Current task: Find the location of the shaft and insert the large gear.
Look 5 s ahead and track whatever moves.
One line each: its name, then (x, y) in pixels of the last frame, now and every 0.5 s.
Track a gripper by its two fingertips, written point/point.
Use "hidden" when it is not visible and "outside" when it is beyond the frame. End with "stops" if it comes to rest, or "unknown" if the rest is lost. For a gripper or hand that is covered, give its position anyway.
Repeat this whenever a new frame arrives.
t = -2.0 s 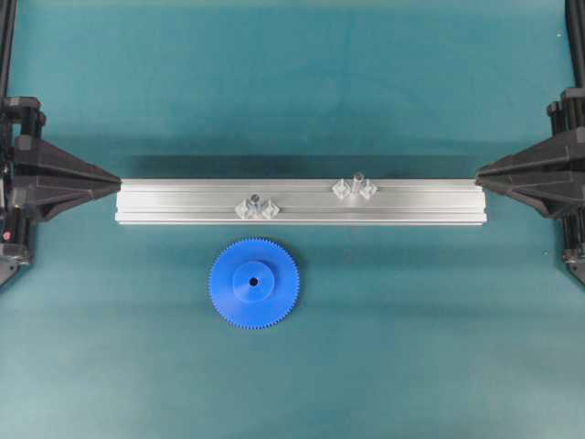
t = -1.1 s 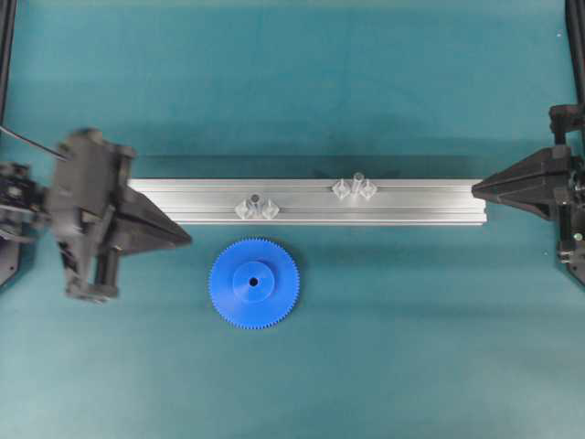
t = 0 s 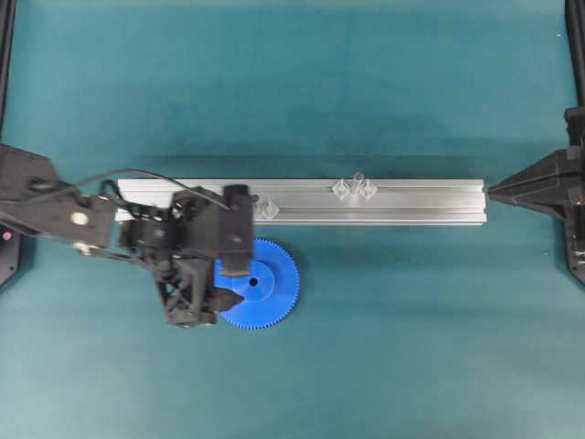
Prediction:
large blue gear: (254, 284) (254, 284) (254, 284) (254, 284) (257, 283) (264, 283) (287, 276) (327, 233) (352, 201) (365, 187) (365, 187)
robot's left gripper: (257, 247)/(251, 309) (269, 256)/(265, 315) (273, 258)/(269, 316) (270, 257)/(267, 315) (273, 265)/(271, 310) (277, 264)/(275, 310) (303, 256)/(298, 305) (339, 201)/(332, 253) (370, 166)/(364, 219) (383, 158)/(376, 209) (386, 159)/(379, 208)
robot's right gripper: (495, 187)/(495, 186) (500, 188)/(500, 188) (505, 190)/(505, 190) (506, 190)/(506, 190) (508, 189)/(508, 189) (508, 190)/(508, 189) (507, 190)/(507, 189) (509, 190)/(509, 190) (511, 189)/(511, 189) (515, 186)/(515, 186) (515, 183)/(515, 183)

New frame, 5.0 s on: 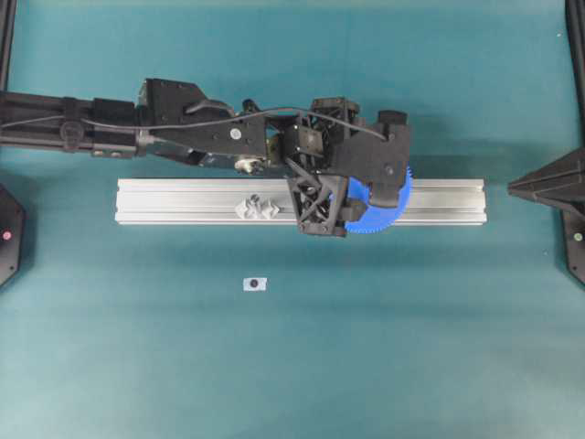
robot's left gripper: (386, 159)/(379, 208) (381, 144)/(374, 192) (374, 140)/(368, 188) (370, 139)/(366, 187) (363, 138)/(360, 192) (350, 142)/(346, 195) (348, 138)/(343, 196) (371, 129)/(365, 189) (376, 128)/(369, 188) stops

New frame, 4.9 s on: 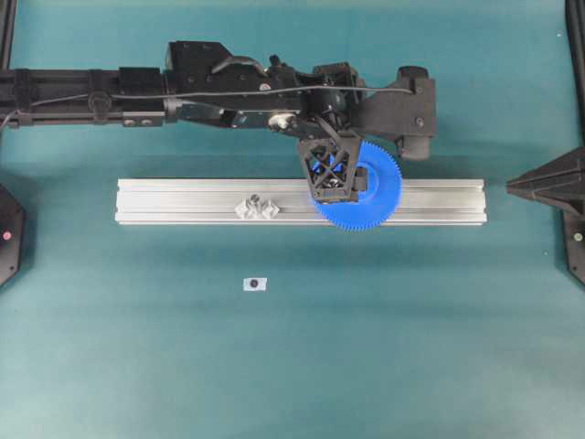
robot's left gripper: (373, 127)/(371, 186) (375, 130)/(379, 189) (380, 145)/(384, 206) (372, 144)/(383, 206) (347, 143)/(360, 206) (302, 140)/(313, 203) (260, 145)/(266, 208) (247, 151)/(249, 217) stops

